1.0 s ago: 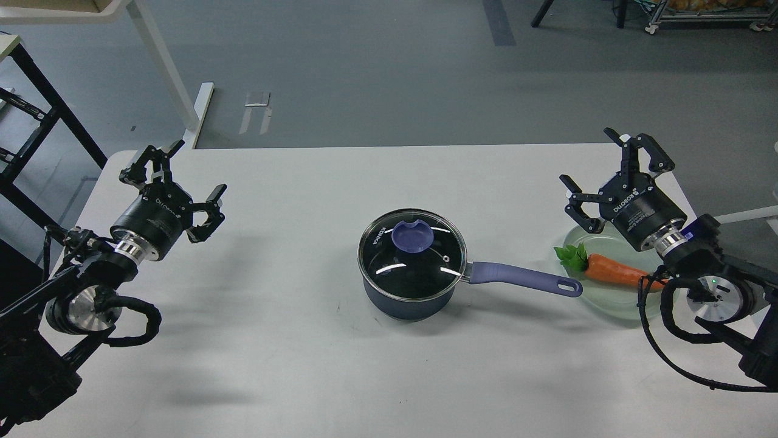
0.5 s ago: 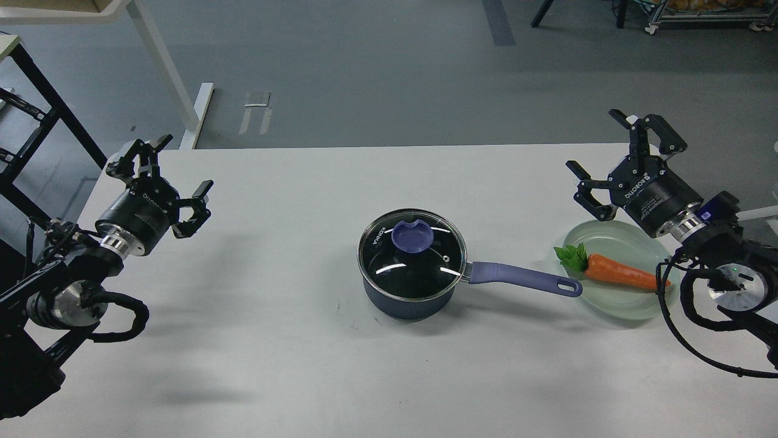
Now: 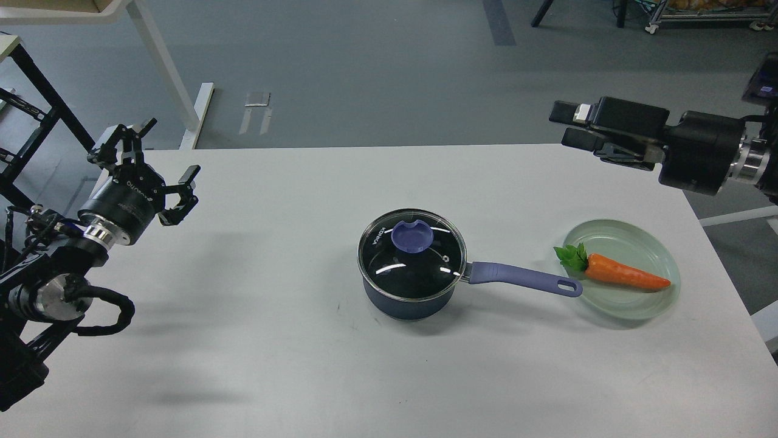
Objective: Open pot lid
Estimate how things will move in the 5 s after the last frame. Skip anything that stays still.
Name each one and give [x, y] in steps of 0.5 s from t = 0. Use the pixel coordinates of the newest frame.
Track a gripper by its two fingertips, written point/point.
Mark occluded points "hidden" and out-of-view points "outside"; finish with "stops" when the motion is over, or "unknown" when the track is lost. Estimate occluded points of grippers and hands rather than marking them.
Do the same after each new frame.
robot's left gripper: [148, 121]/[190, 163] [148, 115]/[191, 158] [153, 112]/[195, 156] [155, 111]/[198, 154] [168, 111]/[206, 156] [265, 80]/[270, 116] [363, 135]/[339, 134] [426, 219]/[405, 172] [430, 242]/[412, 194] [421, 244]/[402, 200] [419, 250]/[403, 214]
robot's right gripper: [549, 120]/[561, 140] [534, 275]/[555, 233] [516, 298]/[531, 253] [522, 308]/[533, 272] [522, 298]/[529, 275] [521, 290]/[525, 274] [520, 291]/[524, 277] [520, 293]/[524, 279] [519, 288]/[523, 273] stops

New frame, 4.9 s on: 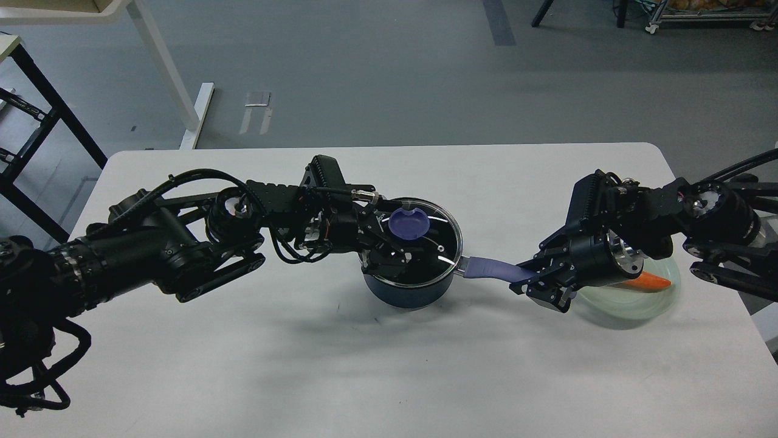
glass lid with blue knob: [411, 242] [412, 240] [370, 211] [255, 258] [223, 277] [218, 287] [213, 297] stops
robot's left gripper: [420, 251]/[401, 209] [422, 238]/[413, 219] [368, 205]/[357, 186] [246, 257]/[233, 240] [215, 283]/[200, 264] [218, 301]/[192, 270] [217, 293]/[187, 260] [165, 141]/[149, 171] [126, 87]/[139, 137] [124, 63]/[158, 114] [142, 105]/[175, 152]
robot's right gripper: [515, 289]/[520, 274] [515, 289]/[520, 274] [517, 289]/[522, 273] [516, 289]/[520, 274] [517, 289]/[522, 273] [517, 289]/[521, 273] [517, 289]/[522, 273] [518, 296]/[528, 264] [511, 257]/[532, 217] [512, 68]/[522, 105] [576, 73]/[548, 122]

